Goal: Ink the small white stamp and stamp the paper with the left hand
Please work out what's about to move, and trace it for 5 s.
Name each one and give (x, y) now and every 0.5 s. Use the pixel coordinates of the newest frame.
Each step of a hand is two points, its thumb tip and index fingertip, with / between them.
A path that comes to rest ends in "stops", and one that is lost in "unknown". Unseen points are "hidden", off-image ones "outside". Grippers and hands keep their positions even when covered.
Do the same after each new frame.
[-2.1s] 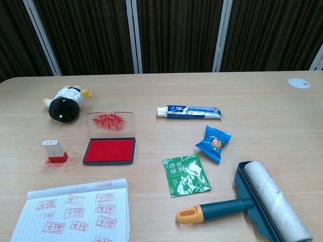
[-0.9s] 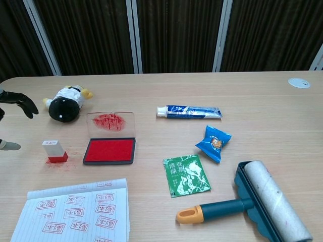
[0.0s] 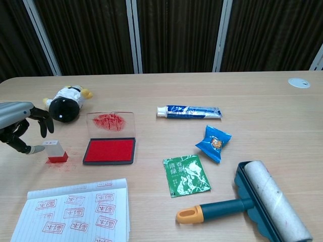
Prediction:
small white stamp with red base: (55, 151) (55, 151) (55, 151) (55, 151) (56, 147) (76, 133) (95, 133) (100, 140) (100, 143) (100, 143) (95, 131)
left robot hand: (44, 148)/(44, 137) (50, 149)/(47, 140) (53, 148)/(48, 141) (54, 148)/(49, 142) (54, 143)/(49, 137) (76, 128)/(70, 122) (95, 129)/(90, 123) (101, 136)/(96, 130) (102, 140)/(97, 133) (102, 142)/(97, 134) (97, 129)/(92, 121)

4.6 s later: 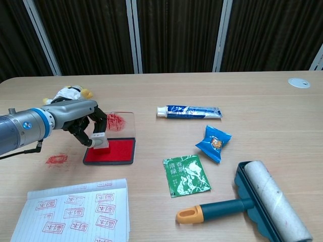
small white stamp with red base: (100, 143) (94, 127) (60, 178) (65, 220) (67, 231) (73, 233) (76, 234) (75, 235) (75, 235) (73, 224) (51, 230)
left robot hand: (102, 142)/(96, 134) (95, 124)/(90, 116) (58, 178)/(56, 165) (63, 223)/(61, 207) (66, 235)/(63, 219) (71, 237)/(68, 222) (74, 238)/(71, 223) (75, 240)/(72, 224) (75, 240)/(72, 225) (73, 230)/(70, 214) (51, 236)/(49, 220)

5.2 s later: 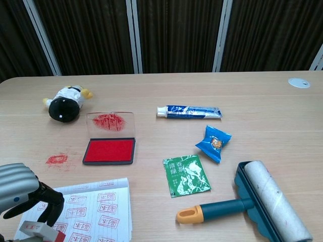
small white stamp with red base: (43, 233) (39, 232) (42, 234) (44, 233) (44, 233) (42, 226) (39, 196) (40, 154) (47, 147) (49, 152) (48, 152)
left robot hand: (42, 239)/(40, 223) (38, 238)/(36, 222) (42, 240)/(40, 224) (44, 240)/(43, 223) (45, 239)/(43, 223) (43, 233)/(42, 216) (40, 202)/(40, 186) (43, 158)/(39, 144) (49, 148)/(45, 136) (51, 153)/(48, 141) (50, 155)/(49, 143)

